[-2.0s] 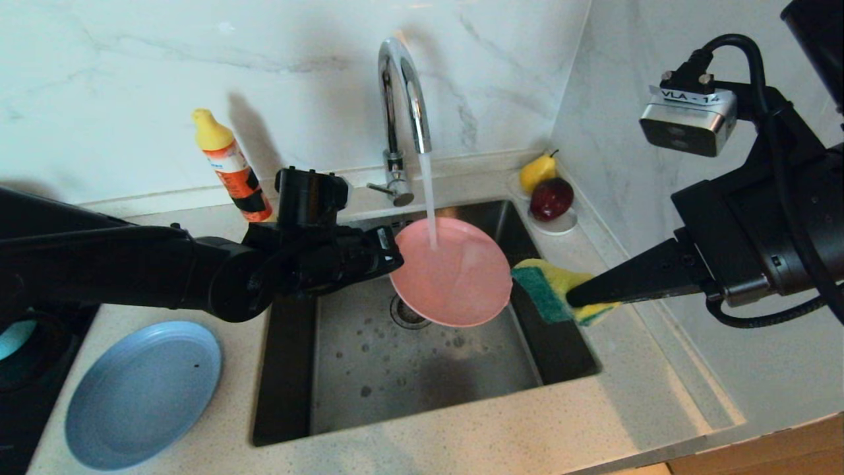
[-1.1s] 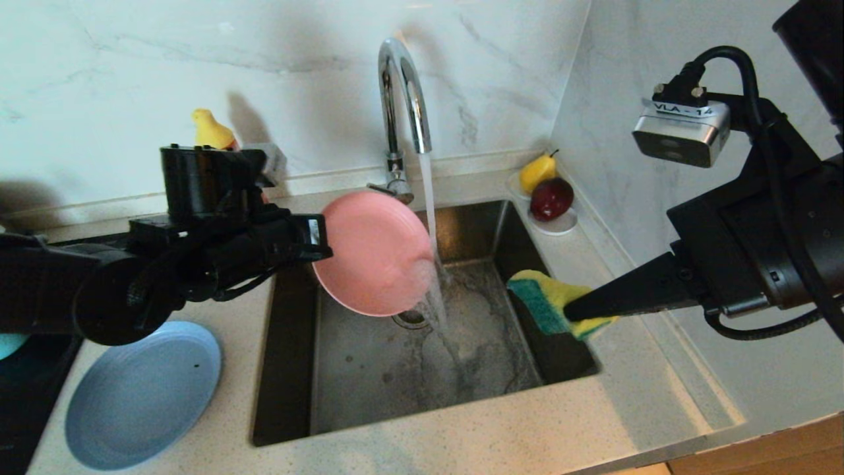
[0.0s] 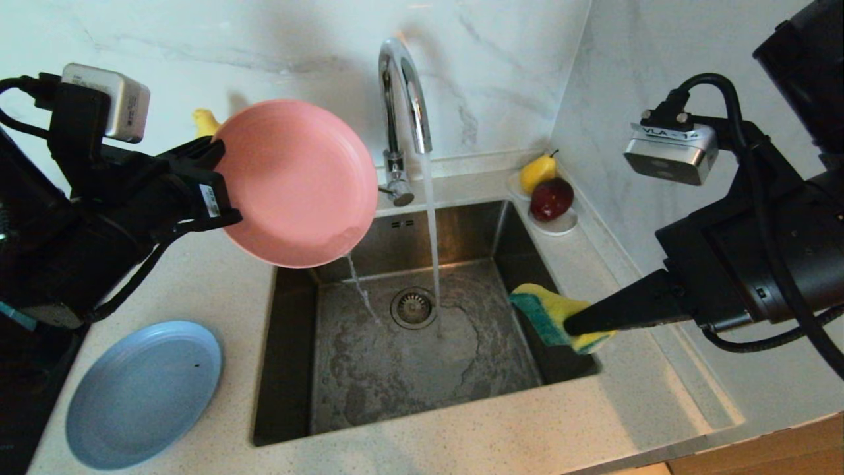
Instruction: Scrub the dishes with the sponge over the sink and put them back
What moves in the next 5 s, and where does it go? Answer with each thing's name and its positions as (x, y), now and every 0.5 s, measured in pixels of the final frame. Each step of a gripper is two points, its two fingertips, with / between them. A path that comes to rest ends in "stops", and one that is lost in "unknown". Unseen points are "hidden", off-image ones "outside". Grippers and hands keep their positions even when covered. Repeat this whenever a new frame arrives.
pink plate: (294, 183) (283, 212) (249, 237) (160, 258) (104, 268) (76, 264) (91, 253) (111, 248) (128, 255) (142, 256) (155, 254)
yellow-green sponge: (561, 318) (561, 319) (572, 329) (579, 322) (582, 324) (580, 326) (570, 335) (565, 342) (561, 345) (557, 344) (552, 341)
robot's left gripper: (215, 145)/(216, 146) (207, 168)/(208, 168) (165, 210)/(166, 210) (61, 250)/(62, 249) outside outside (7, 276)/(8, 275) (42, 267)/(43, 267) (59, 273)/(60, 273) (88, 267)/(88, 267) (88, 269)/(96, 262)
robot's right gripper: (568, 336)/(569, 336) (566, 337)/(568, 337) (581, 347)/(582, 347) (586, 338)/(587, 338) (587, 341)/(588, 341) (588, 345)/(589, 345) (576, 350)/(578, 350) (569, 359)/(570, 359) (566, 361)/(567, 361) (558, 364)/(560, 364) (554, 357)/(556, 357)

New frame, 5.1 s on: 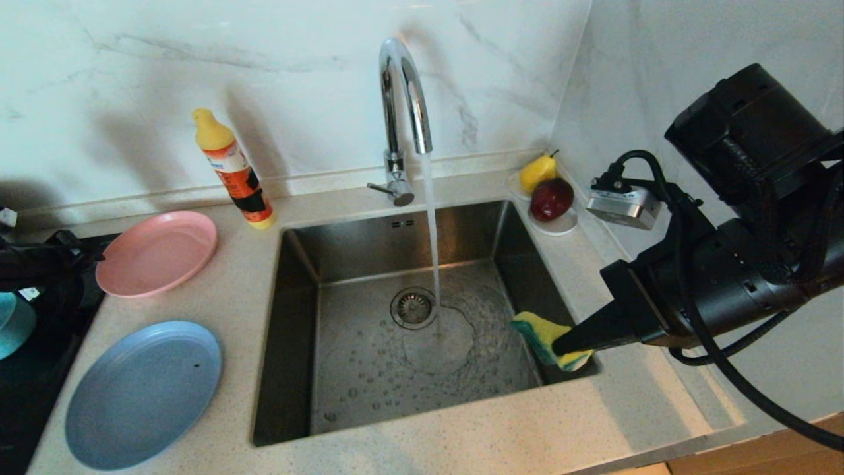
blue plate: (144, 395) (144, 395) (144, 395) (144, 395) (144, 395) (144, 395) (152, 391) (160, 389) (178, 377) (185, 351) (182, 339)
yellow-green sponge: (551, 340) (557, 339) (567, 341) (574, 357) (574, 360) (560, 357) stops
robot's left gripper: (84, 269)/(97, 258) (55, 257)/(86, 232) (72, 299)/(73, 298) (63, 368)/(93, 356) (53, 391)/(111, 371) (73, 395)/(131, 366) (92, 392)/(144, 357) (102, 390)/(139, 365) (118, 372)/(118, 372) (117, 372)/(117, 372) (104, 351)/(105, 351)
robot's right gripper: (554, 356)/(556, 356) (562, 355)/(563, 355) (574, 356)/(575, 356) (582, 375)/(583, 375) (580, 378)/(581, 378) (566, 374)/(567, 374) (557, 370)/(558, 370) stops

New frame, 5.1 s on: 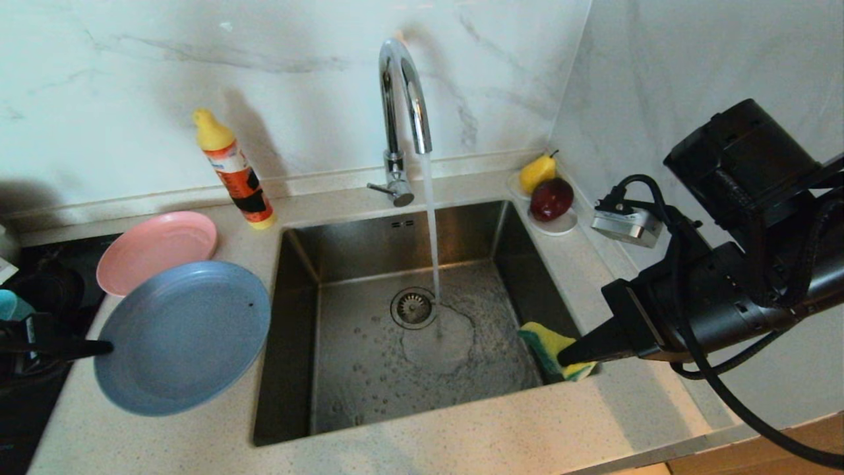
blue plate: (182, 338) (231, 319) (314, 309) (369, 308) (409, 296) (429, 282) (433, 283) (390, 277) (346, 244) (323, 225) (328, 244)
robot's left gripper: (106, 348)/(107, 348) (152, 317)/(152, 317) (243, 301)/(243, 301) (314, 302)/(314, 301) (346, 292)/(346, 292) (367, 279)/(368, 279) (376, 279)/(377, 278) (332, 272)/(333, 272) (278, 231)/(278, 231) (246, 186)/(247, 186) (252, 205)/(253, 205)

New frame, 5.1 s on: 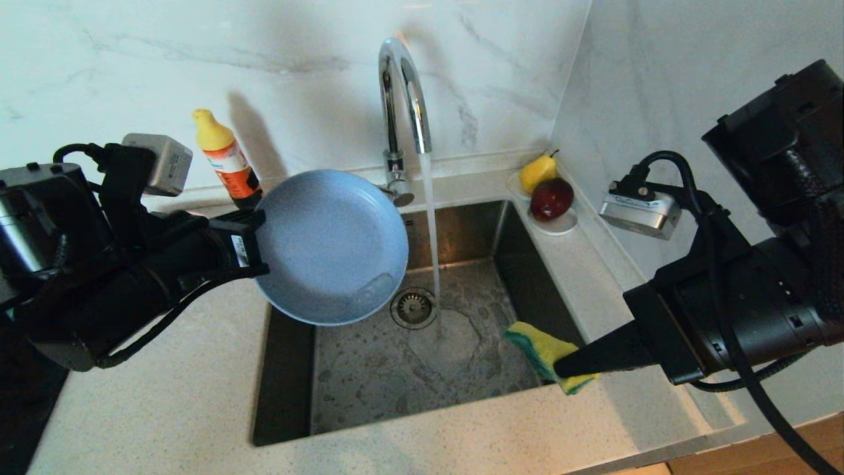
blue plate: (328, 247) (346, 341) (349, 379) (354, 385) (363, 399) (373, 399) (374, 393) (372, 390) (375, 393) (379, 396) (381, 399)
yellow-green sponge: (550, 358) (520, 351) (453, 351) (387, 379) (356, 414) (334, 450) (335, 463) (348, 436) (359, 402) (359, 383) (360, 381)
robot's left gripper: (255, 214)/(256, 215) (276, 293)/(277, 293) (279, 320)/(280, 320) (284, 322)/(285, 323) (301, 334)/(301, 335) (312, 326)/(313, 326) (309, 321)/(310, 322) (308, 323)/(308, 324) (308, 328)/(309, 328) (315, 332)/(315, 332) (315, 334)/(316, 335)
robot's right gripper: (557, 378)/(558, 377) (527, 373)/(529, 373) (452, 378)/(453, 377) (369, 408)/(371, 407) (346, 438)/(348, 438) outside outside (347, 448)/(348, 448) (360, 406)/(362, 406) (349, 381)/(350, 381) (348, 382)/(349, 381)

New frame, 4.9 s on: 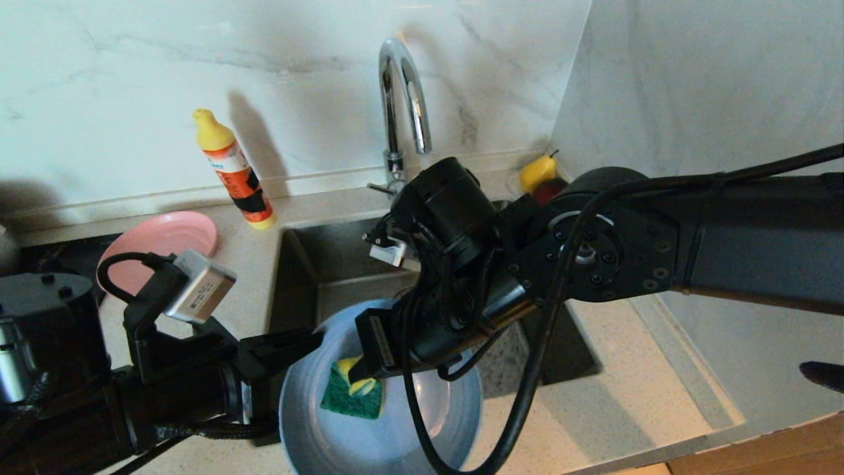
blue plate: (381, 398) (380, 399) (378, 384) (379, 391) (380, 398) (378, 400) (379, 391) (381, 380) (389, 359) (406, 333) (430, 304)
yellow-green sponge: (353, 388) (378, 364) (405, 381) (386, 390) (368, 398) (384, 373) (408, 385) (410, 419) (436, 343) (477, 291) (527, 298)
robot's left gripper: (315, 334)/(316, 335) (315, 336)/(316, 336) (314, 319)/(315, 320) (315, 319)/(315, 319) (315, 335)/(316, 335) (313, 336)/(314, 336) (313, 327)/(314, 328) (313, 313)/(314, 313) (315, 314)/(316, 314) (336, 289)/(337, 289) (372, 267)/(373, 267)
robot's right gripper: (342, 388)/(343, 388) (378, 359)/(380, 359) (407, 382)/(409, 382) (386, 415)/(388, 414) (355, 401)/(357, 401) (378, 367)/(380, 366) (410, 382)/(411, 382) (409, 430)/(410, 429) (417, 359)/(419, 359) (496, 261)/(498, 261) (560, 294)/(561, 294)

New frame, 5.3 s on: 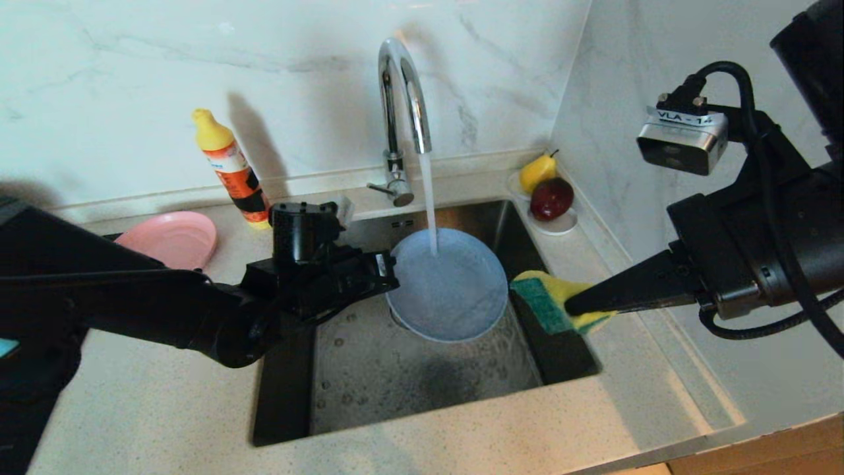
blue plate: (446, 285) (448, 281) (424, 287) (368, 272) (314, 245) (284, 223) (275, 245) (233, 274) (177, 301) (157, 321) (142, 339)
yellow-green sponge: (561, 302) (559, 309) (558, 325) (563, 324) (565, 327) (567, 328) (569, 335) (571, 336) (572, 334) (568, 333) (564, 333)
robot's left gripper: (387, 259)/(388, 259) (395, 255)/(395, 255) (372, 258)/(372, 258) (313, 242)/(314, 242) (246, 215)/(247, 215) (208, 180)/(209, 180) (203, 201)/(204, 201) (166, 251)/(167, 251) (87, 292)/(88, 291) (61, 324)/(62, 324) (53, 344)/(54, 343)
robot's right gripper: (568, 315)/(569, 315) (565, 321)/(566, 322) (562, 338)/(563, 338) (568, 338)/(569, 338) (572, 342)/(573, 342) (572, 341)/(573, 341) (573, 352)/(574, 353) (576, 351)/(577, 351) (576, 348)/(577, 348) (573, 345)/(574, 345) (567, 345)/(568, 345)

